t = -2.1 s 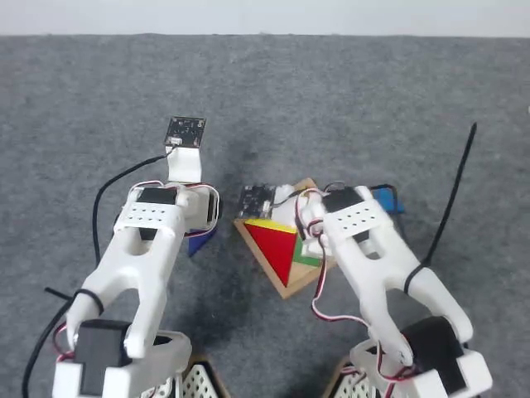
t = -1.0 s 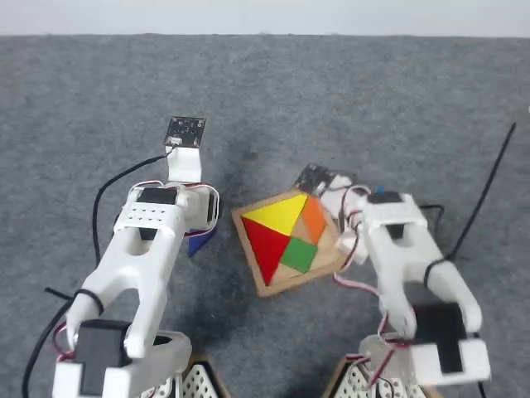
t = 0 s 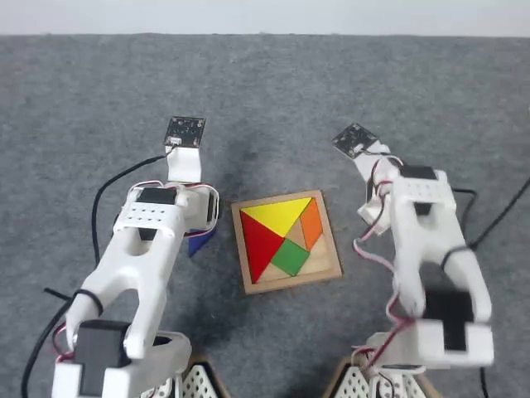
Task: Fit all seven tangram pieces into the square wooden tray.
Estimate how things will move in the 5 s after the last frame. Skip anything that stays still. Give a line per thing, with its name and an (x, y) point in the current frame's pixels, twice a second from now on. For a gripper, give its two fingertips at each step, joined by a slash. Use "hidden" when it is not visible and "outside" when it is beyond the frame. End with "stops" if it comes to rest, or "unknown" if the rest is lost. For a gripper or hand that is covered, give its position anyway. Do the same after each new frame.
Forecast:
light blue triangle: hidden hidden hidden hidden (385, 201) (384, 200) (383, 200) (381, 189) (379, 186) (380, 186) (364, 199)
right gripper: (377, 214)/(388, 204) (380, 210)/(393, 200) (381, 205)/(398, 196) (375, 197)/(398, 193) (370, 192)/(398, 192) (368, 200)/(398, 201) (369, 204)/(397, 205) (365, 183)/(394, 194) (363, 175)/(391, 191) (365, 177)/(392, 191) (349, 189)/(376, 203)

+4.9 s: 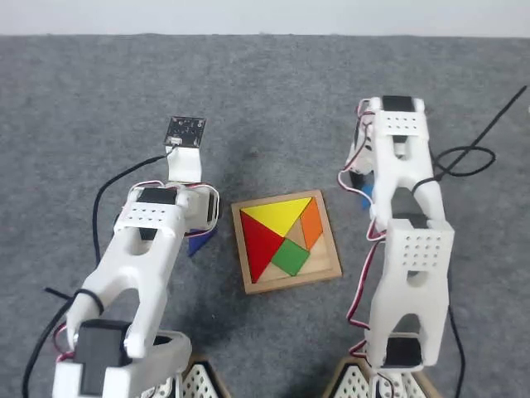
light blue triangle: (373, 196) (332, 212) (303, 229) (283, 245) (271, 254) (272, 254) (272, 254) (270, 259) (268, 267) (265, 271) (264, 271)
left gripper: (187, 217)/(200, 218) (187, 217)/(200, 218) (187, 217)/(200, 218) (187, 217)/(200, 218) (188, 217)/(201, 219) (219, 227)/(231, 233) (256, 244)/(266, 253) (264, 256)/(274, 264) (263, 267)/(271, 277) (261, 271)/(266, 282) (251, 245)/(258, 254)
right gripper: (358, 185)/(384, 200) (315, 203)/(344, 215) (288, 219)/(316, 228) (266, 236)/(295, 240) (301, 228)/(328, 228) (388, 232)/(408, 231) (396, 254)/(413, 254) stops

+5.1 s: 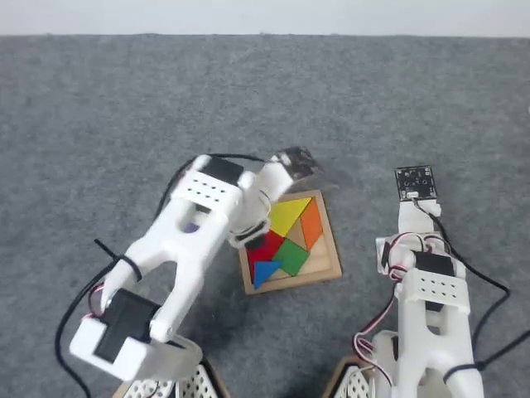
dark blue triangle: (198, 235) hidden hidden hidden (198, 235) (198, 235) (195, 231) (186, 219) stops
left gripper: (249, 239)/(257, 248) (240, 258)/(248, 266) (220, 243)/(234, 252) (199, 228)/(220, 238) (186, 224)/(213, 235) (183, 233)/(213, 245) (179, 226)/(209, 237) (171, 203)/(200, 211) (169, 217)/(198, 226) (171, 210)/(201, 219) (173, 216)/(204, 227)

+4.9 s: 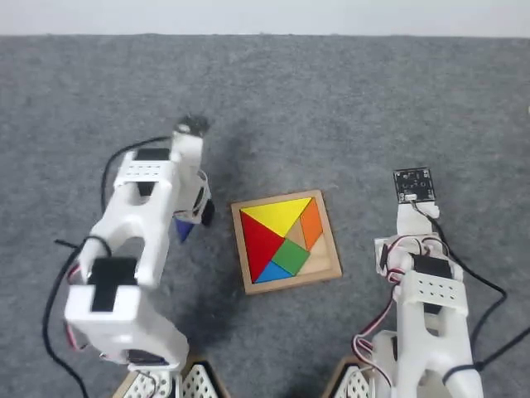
light blue triangle: (272, 274) (272, 274) (272, 274) (272, 274) (272, 274) (272, 274) (272, 274) (277, 274) (282, 274) stops
dark blue triangle: (186, 219) (186, 219) (194, 209) (200, 209) (205, 209) (221, 233) (224, 242) (227, 254) (231, 270) (233, 276) (226, 284)
left gripper: (174, 216)/(206, 226) (171, 219)/(196, 229) (180, 206)/(205, 219) (188, 204)/(221, 215) (193, 205)/(225, 215) (209, 229)/(233, 242) (213, 237)/(235, 251) (216, 240)/(237, 254) (220, 242)/(240, 255) (214, 245)/(234, 257) (217, 260)/(237, 275)

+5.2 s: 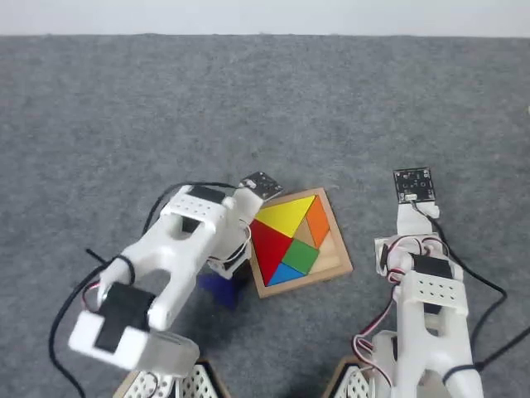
left gripper: (219, 267)/(240, 284) (212, 252)/(231, 263) (204, 238)/(221, 242) (202, 242)/(218, 245) (202, 251)/(216, 255) (201, 259)/(215, 264) stops
right gripper: (393, 258)/(410, 257) (386, 254)/(402, 253) (379, 251)/(394, 249) (380, 258)/(394, 256) (383, 268)/(396, 266) (386, 278)/(399, 276) stops

